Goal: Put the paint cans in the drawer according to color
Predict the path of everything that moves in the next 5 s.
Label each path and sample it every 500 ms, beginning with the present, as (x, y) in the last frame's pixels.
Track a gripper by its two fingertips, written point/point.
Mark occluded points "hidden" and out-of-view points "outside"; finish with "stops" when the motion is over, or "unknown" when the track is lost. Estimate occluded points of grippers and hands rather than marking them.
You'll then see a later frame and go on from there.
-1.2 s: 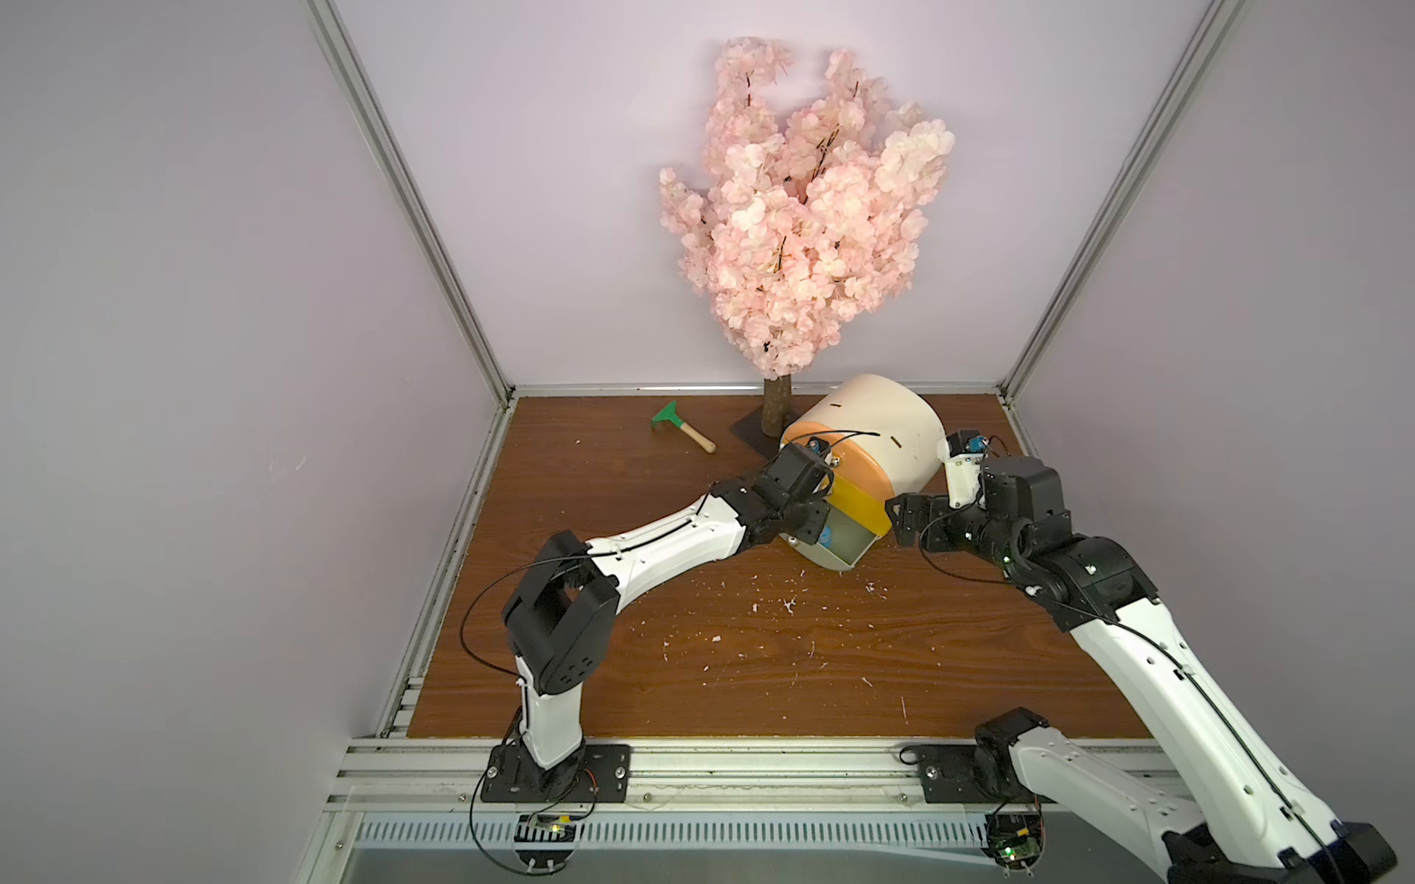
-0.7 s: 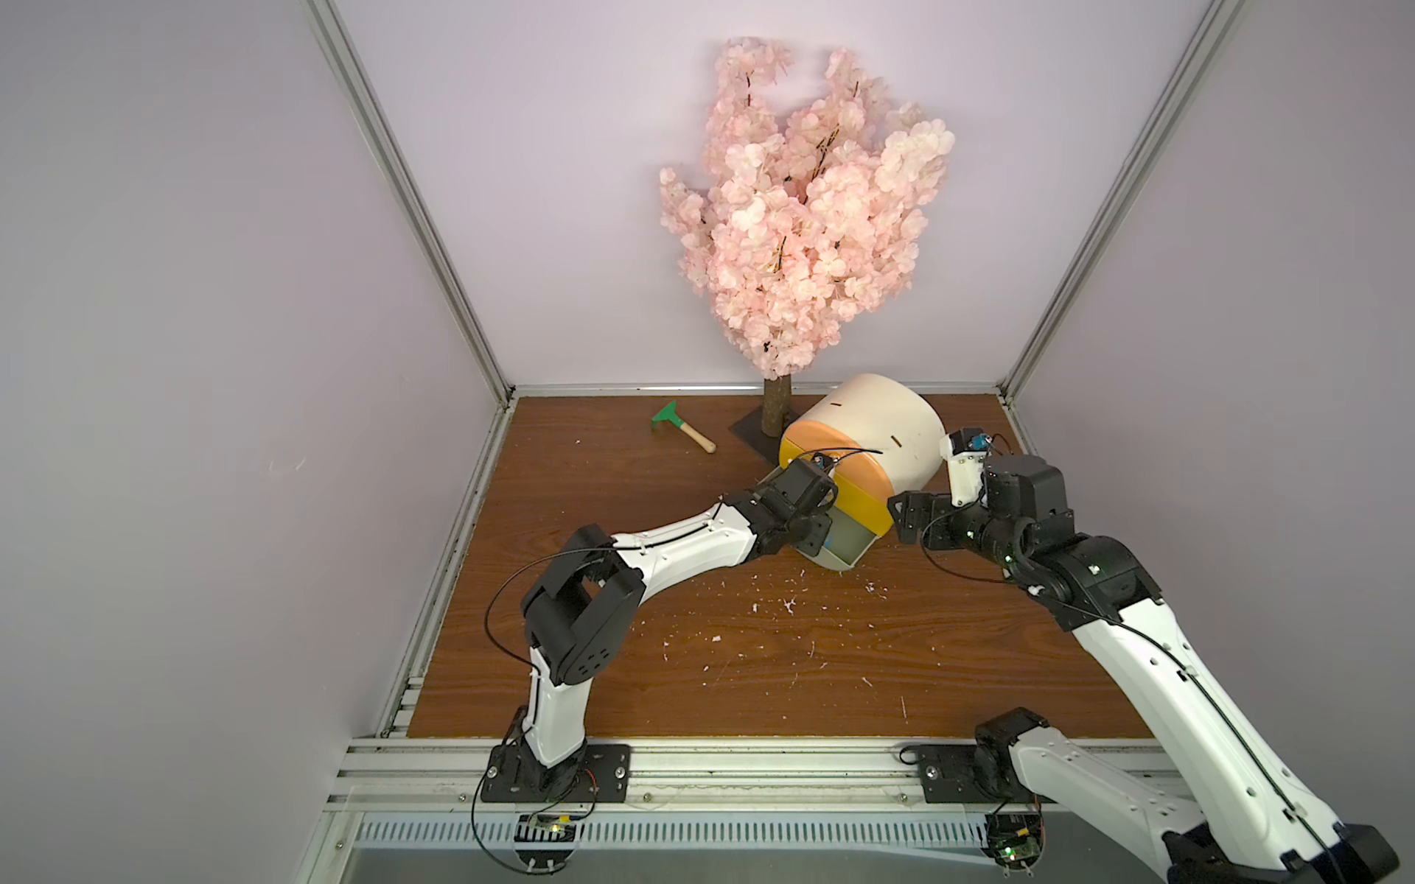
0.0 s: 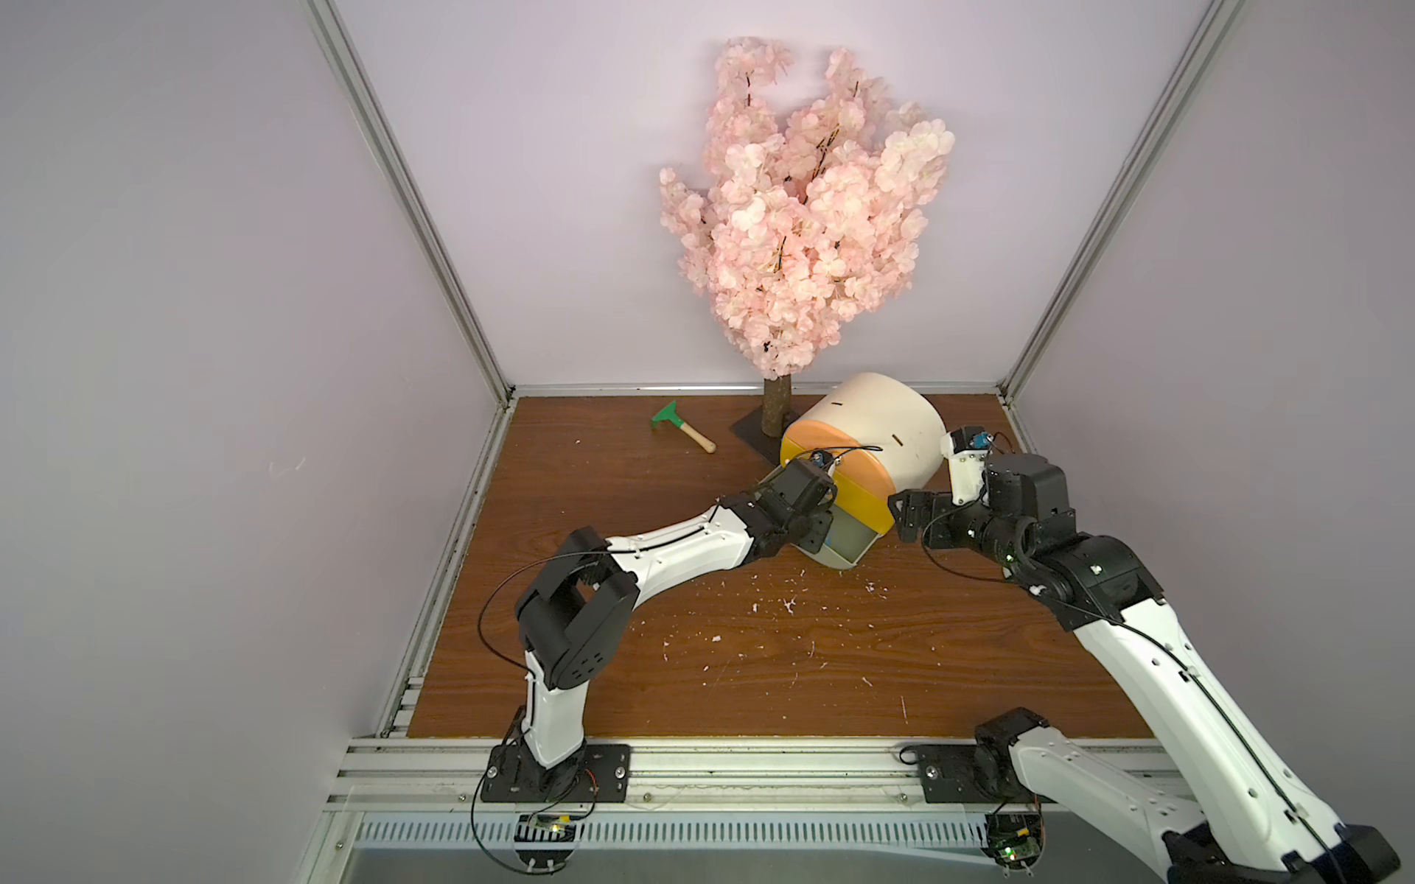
robot's left gripper: (804, 510)/(825, 520) (768, 501)/(786, 505) (757, 523)/(766, 523) (767, 528)/(773, 528) (784, 520)/(789, 521) (807, 509)/(813, 510) (814, 504)/(820, 505) (815, 502)/(821, 504) (735, 480)/(758, 484) (657, 461)/(717, 467) (580, 488)/(637, 488)
robot's right gripper: (887, 500)/(945, 497) (878, 446)/(938, 446) (890, 350)/(945, 357) (871, 360)/(919, 365) (862, 376)/(906, 379) (859, 381)/(901, 382) (859, 382)/(901, 382) (859, 382)/(902, 382) (927, 374)/(983, 379) (943, 500)/(1004, 508) (928, 545)/(984, 551)

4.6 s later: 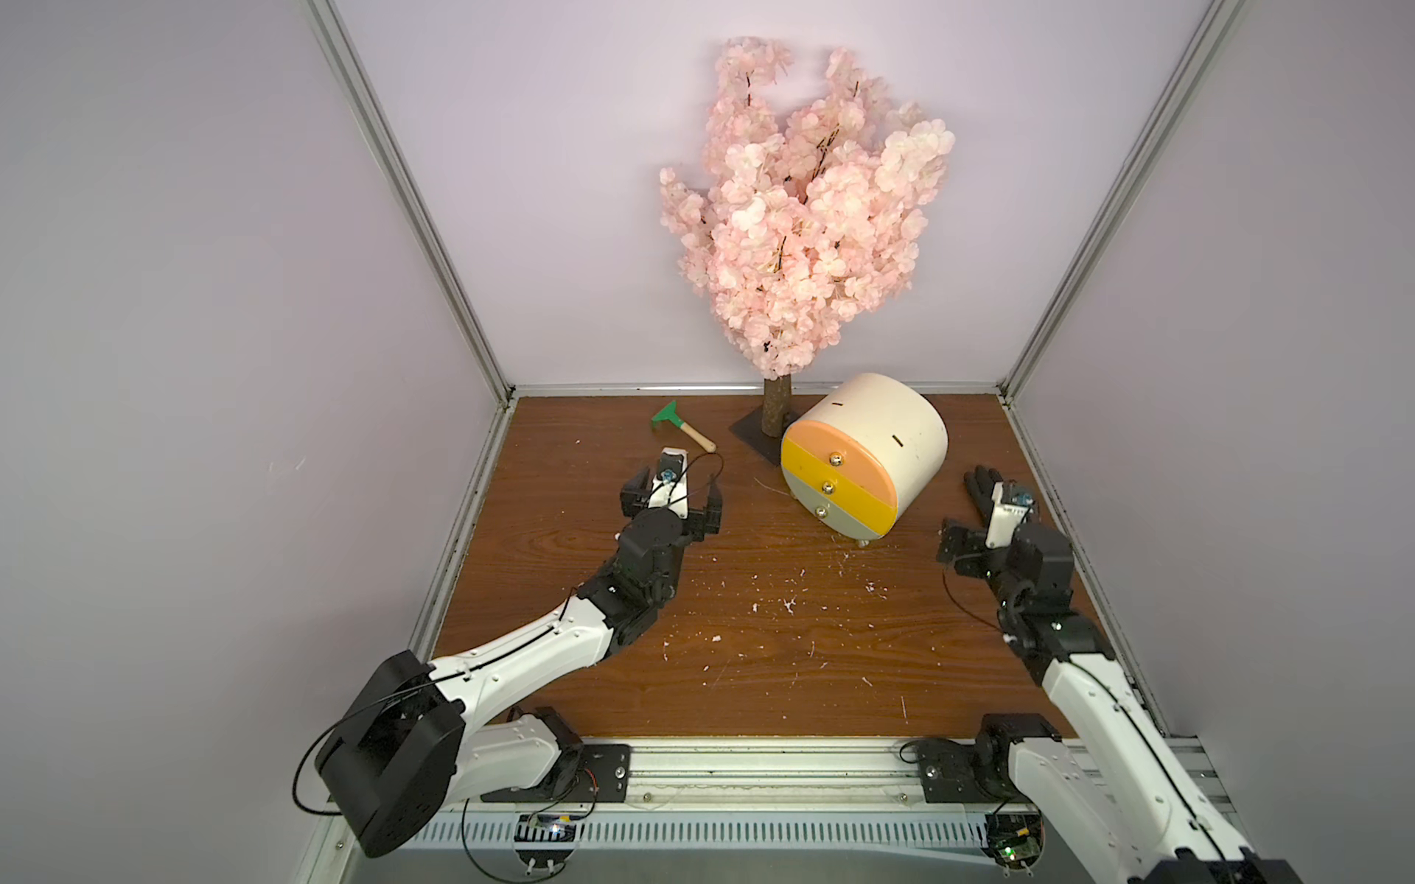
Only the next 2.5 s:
robot's left gripper: (649, 468)/(709, 476) (570, 489)/(627, 488) (571, 505)/(625, 508) (560, 519)/(614, 519) stops
robot's right gripper: (941, 519)/(1000, 527) (925, 543)/(981, 547) (909, 519)/(963, 515) stops

